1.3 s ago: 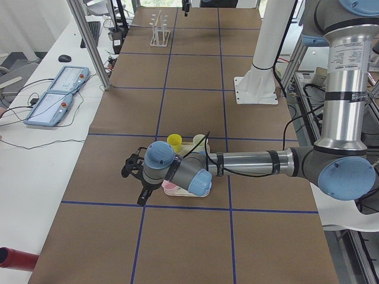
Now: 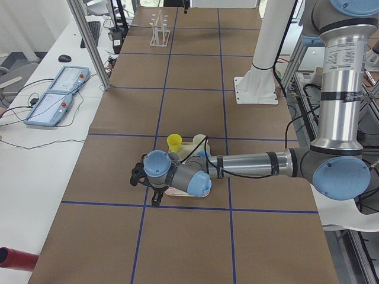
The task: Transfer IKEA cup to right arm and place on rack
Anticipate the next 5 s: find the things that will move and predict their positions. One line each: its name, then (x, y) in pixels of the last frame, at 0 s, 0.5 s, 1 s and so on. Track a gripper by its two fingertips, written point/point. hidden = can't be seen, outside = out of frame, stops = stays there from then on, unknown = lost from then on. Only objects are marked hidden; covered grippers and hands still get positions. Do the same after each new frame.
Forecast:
pink cup: (170, 187) (170, 184) (171, 182) (171, 179) hidden hidden hidden hidden hidden (185, 30) (187, 27)
robot's left gripper: (159, 201)/(165, 181) (163, 199)/(169, 181) (169, 198)/(172, 187) (168, 187)/(168, 186) (152, 170)/(152, 169) (152, 128)/(152, 127) (166, 92)/(166, 91) (178, 66)/(178, 66) (181, 48)/(181, 48) (189, 35)/(189, 35) (193, 29)/(193, 29)
robot's right gripper: (187, 15)/(185, 9) (187, 19)/(185, 14) (186, 22)/(184, 16) (186, 25)/(183, 20) (185, 35)/(182, 30) (181, 46)/(180, 43) (179, 46)/(180, 49) (188, 36)/(189, 47) (192, 26)/(193, 41) (192, 18)/(193, 35) (194, 15)/(195, 33)

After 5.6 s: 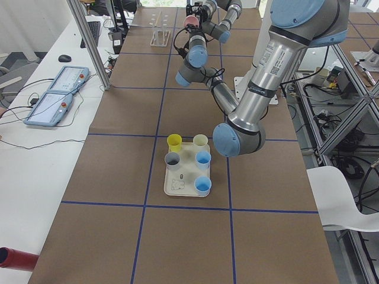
pink cup: (191, 24) (192, 23) (193, 23) (188, 28) (180, 35) (172, 42) (170, 34) (169, 25) (167, 20) (166, 24) (165, 27)
robot's left gripper: (196, 28)/(196, 27) (198, 27)/(198, 27) (199, 27)/(199, 27) (201, 29)/(197, 26) (200, 42)/(188, 30) (189, 65)/(181, 52) (180, 81)/(172, 67) (173, 89)/(167, 75) stops
robot's right gripper: (192, 13)/(193, 31) (191, 13)/(192, 31) (191, 14)/(192, 30) (191, 16)/(191, 29) (188, 18)/(188, 30) (173, 36)/(173, 42) (160, 22)/(159, 22) (165, 14)/(164, 10) (169, 17)/(167, 13) (167, 20)/(166, 16) (166, 26)/(165, 22)

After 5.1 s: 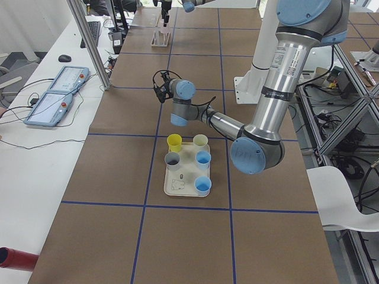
robot's left gripper: (169, 91)/(163, 76) (158, 103)/(153, 87) (159, 139)/(158, 123) (172, 174)/(174, 156) (198, 199)/(199, 180) (201, 203)/(201, 187) (199, 202)/(200, 189) (205, 187)/(205, 186) (195, 177)/(195, 176) (180, 144)/(180, 144) (176, 101)/(176, 101)
robot's right gripper: (166, 28)/(164, 23) (166, 30)/(163, 24) (167, 29)/(164, 24) (169, 27)/(166, 22) (171, 28)/(168, 24) (171, 30)/(168, 26) (171, 30)/(169, 26) (171, 31)/(168, 27) (168, 33)/(166, 29) (168, 38)/(168, 36) (176, 39)/(177, 44)

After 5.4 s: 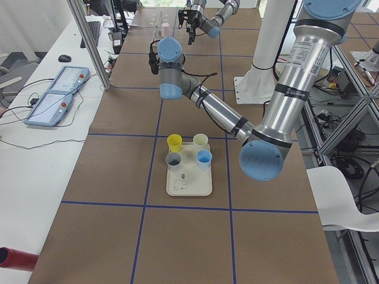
blue cup: hidden hidden hidden (187, 25) (190, 24) (193, 23) (194, 22) (194, 21) (185, 16) (176, 11) (167, 6)
robot's left gripper: (179, 68)/(178, 68) (182, 41)/(182, 41) (186, 35)/(186, 34) (193, 31)/(193, 30) (196, 29)/(196, 29) (198, 29)/(197, 29) (199, 29)/(198, 28) (202, 35)/(193, 23) (190, 53)/(180, 38) (178, 65)/(169, 50) (171, 73)/(164, 57)
robot's right gripper: (187, 33)/(189, 44) (195, 25)/(196, 41) (192, 15)/(194, 33) (191, 12)/(193, 30) (190, 11)/(192, 30) (190, 11)/(192, 29) (190, 14)/(191, 27) (190, 12)/(191, 26) (184, 18)/(185, 29) (170, 15)/(171, 21) (166, 3)/(167, 5)

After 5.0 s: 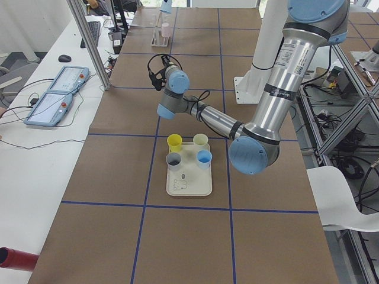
blue cup: (166, 6) (166, 8) (166, 10) (166, 12) (166, 15) (165, 18) (165, 20) (166, 22) stops
robot's left gripper: (171, 73)/(164, 57) (154, 93)/(151, 75) (146, 108)/(146, 90) (146, 109)/(146, 92) (146, 110)/(146, 92) (146, 110)/(146, 92) (146, 109)/(146, 92) (146, 108)/(146, 91) (145, 108)/(145, 90) (136, 121)/(137, 103) (140, 150)/(143, 132)
robot's right gripper: (166, 3)/(167, 5) (168, 5)/(168, 3) (167, 7)/(166, 3) (166, 11)/(165, 8) (165, 15)/(164, 11) (165, 17)/(164, 14) (165, 21)/(164, 17) (164, 24)/(163, 20) (163, 24)/(162, 20) (164, 23)/(163, 18) (167, 20)/(166, 15)

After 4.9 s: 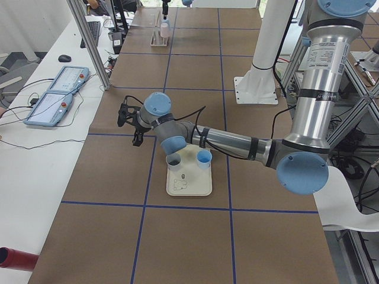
grey cup: (174, 161) (174, 161) (174, 161) (173, 160) (172, 157) hidden hidden hidden (198, 40) (199, 36) (202, 31)
robot's left gripper: (134, 141)/(138, 122) (161, 168)/(162, 151) (170, 173)/(170, 157) (172, 173)/(172, 162) (171, 164)/(171, 163) (164, 153)/(164, 152) (165, 117)/(165, 117) (175, 81)/(175, 81) (194, 54)/(194, 54) (206, 40)/(206, 40) (207, 37)/(207, 37)
robot's right gripper: (166, 21)/(165, 16) (167, 19)/(167, 15) (168, 19)/(168, 15) (168, 21)/(168, 17) (168, 23)/(168, 19) (167, 28)/(167, 25) (169, 32)/(171, 33) (180, 27)/(181, 35) (191, 18)/(192, 32) (197, 15)/(198, 32) (202, 16)/(203, 33)

